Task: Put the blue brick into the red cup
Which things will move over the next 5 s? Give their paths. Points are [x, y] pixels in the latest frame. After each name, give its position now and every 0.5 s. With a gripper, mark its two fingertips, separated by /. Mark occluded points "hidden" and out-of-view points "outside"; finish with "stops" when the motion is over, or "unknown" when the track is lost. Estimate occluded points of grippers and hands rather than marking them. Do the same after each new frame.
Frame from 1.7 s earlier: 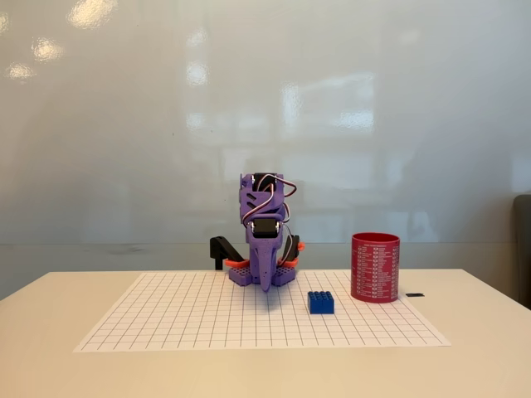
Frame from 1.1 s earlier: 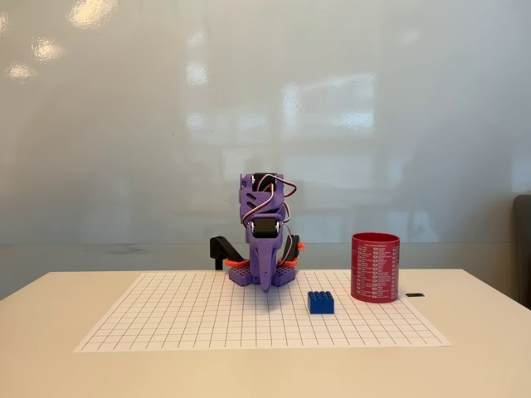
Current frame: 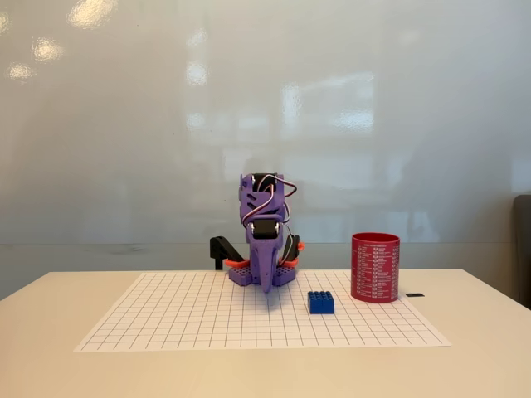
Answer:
gripper: [269, 295]/[269, 295] [268, 293]/[268, 293] [268, 293]/[268, 293] [268, 293]/[268, 293] [276, 282]/[276, 282] [296, 301]/[296, 301] [299, 283]/[299, 283] [320, 281]/[320, 281] [332, 284]/[334, 284] [330, 283]/[390, 292] [315, 282]/[376, 294]

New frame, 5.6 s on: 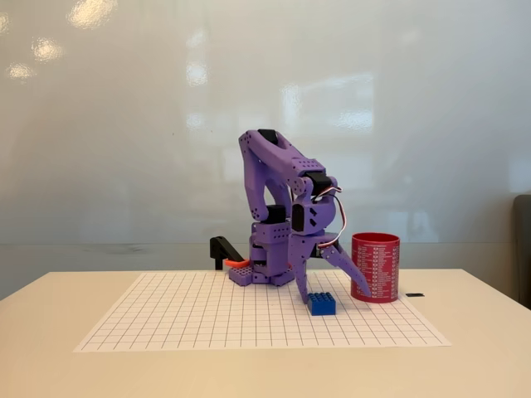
blue brick: [322, 303] [321, 303] [320, 303] [308, 292] [320, 242] [338, 208] hidden hidden hidden hidden hidden
gripper: [308, 301]/[365, 308] [303, 304]/[359, 309] [293, 308]/[342, 315] [294, 310]/[310, 312] [323, 250]/[341, 245] [330, 219]/[345, 214] [359, 225]/[374, 221] [373, 235]/[389, 232] [365, 226]/[425, 213] [367, 235]/[378, 232] [358, 238]/[358, 238]

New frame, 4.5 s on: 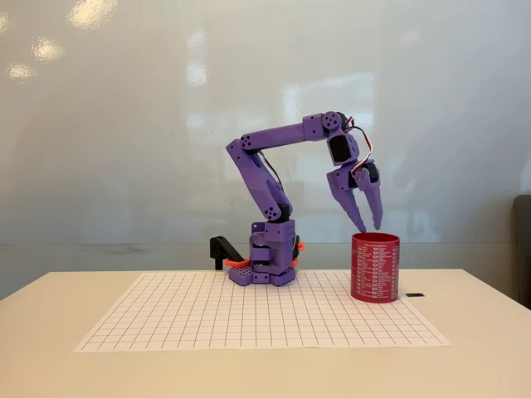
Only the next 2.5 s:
gripper: [367, 235]/[378, 232] [358, 238]/[358, 238] [255, 228]/[255, 228] [268, 238]/[268, 238] [275, 293]/[275, 293] [272, 296]/[272, 296]

